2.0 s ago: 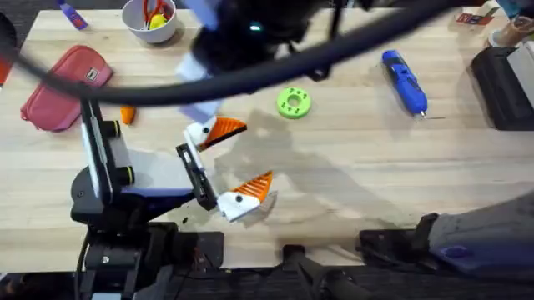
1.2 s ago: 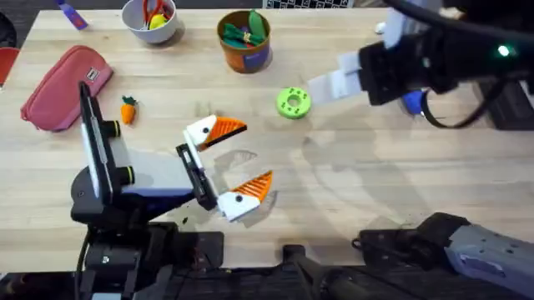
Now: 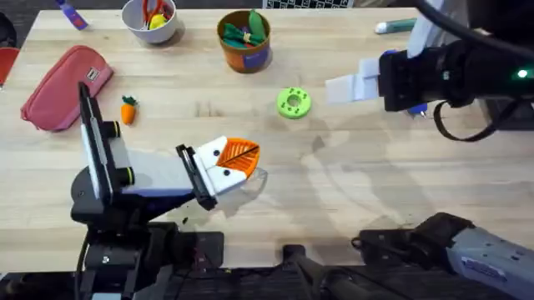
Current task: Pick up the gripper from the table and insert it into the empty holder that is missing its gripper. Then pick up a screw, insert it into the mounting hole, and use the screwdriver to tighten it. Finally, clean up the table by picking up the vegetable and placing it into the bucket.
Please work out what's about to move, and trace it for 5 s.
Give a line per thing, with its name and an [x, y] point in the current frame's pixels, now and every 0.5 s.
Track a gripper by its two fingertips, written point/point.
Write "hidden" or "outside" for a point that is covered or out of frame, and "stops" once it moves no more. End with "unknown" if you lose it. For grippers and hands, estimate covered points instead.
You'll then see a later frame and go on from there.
blue electric screwdriver: [406, 83] [406, 83] [406, 83] [406, 83] [405, 82] [402, 80] [413, 65] [439, 12] [394, 1] [297, 14] [230, 33]
right gripper: [335, 95]/[402, 87] [358, 86]/[420, 81] [366, 83]/[420, 77] [374, 79]/[420, 74] [382, 76]/[419, 71] [390, 72]/[412, 71] [392, 68]/[415, 68] outside outside outside outside

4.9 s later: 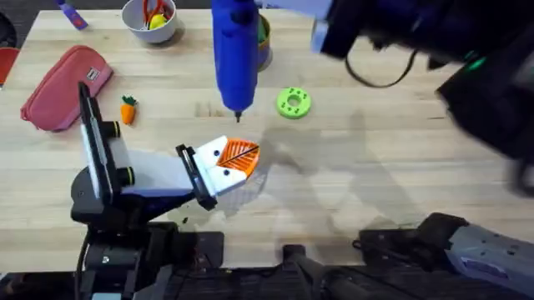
blue electric screwdriver: [234, 26] [217, 60] [193, 62] [188, 68] [183, 74] [179, 78] [178, 82] [178, 84] stops
right gripper: outside [198, 52]/[221, 13] [174, 72]/[194, 28] [170, 79]/[187, 36] [166, 86]/[179, 44] [164, 92]/[174, 50] [163, 96]/[173, 53] [164, 98]/[174, 55] stops

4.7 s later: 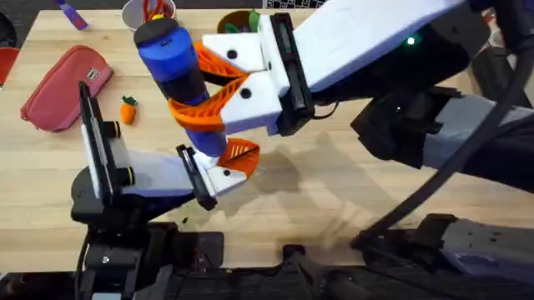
blue electric screwdriver: [183, 87] [180, 86] [197, 75] [243, 49] [303, 44] [366, 72] [362, 98] [373, 94] [377, 89] stops
left gripper: [258, 145]/[259, 148] [258, 145]/[260, 148] [258, 145]/[260, 148] [258, 145]/[260, 148] [258, 145]/[259, 148] [258, 145]/[259, 148] [258, 145]/[259, 148] [258, 145]/[259, 148] [256, 142]/[261, 151] [249, 129]/[270, 167] [216, 111]/[253, 140]
right gripper: [169, 100]/[178, 58] [165, 100]/[175, 58] [178, 82]/[190, 46] [215, 36]/[233, 18] [271, 28]/[291, 17] [338, 74]/[354, 54] [339, 102]/[349, 84] [349, 99]/[361, 78] [351, 101]/[370, 67] [348, 78]/[377, 49] [351, 47]/[399, 24]

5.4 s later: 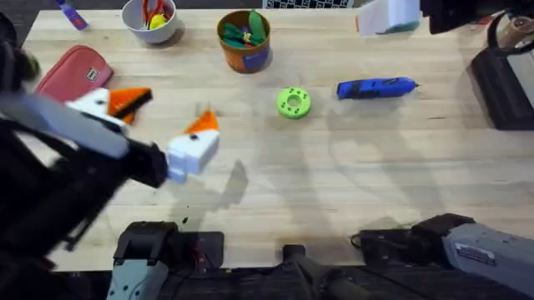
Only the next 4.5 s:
orange toy carrot: [128, 111] hidden [128, 111] [128, 111] [128, 112] [149, 73] [176, 25] [224, 19] [254, 27] [263, 25]
left gripper: [151, 92]/[209, 110] [118, 74]/[181, 84] [72, 92]/[119, 86] [95, 111]/[143, 109] [115, 114]/[138, 115] [141, 74]/[157, 76] [169, 24]/[183, 27] [218, 18]/[231, 22] outside outside
right gripper: [357, 26]/[420, 17] [351, 82]/[414, 71] stops

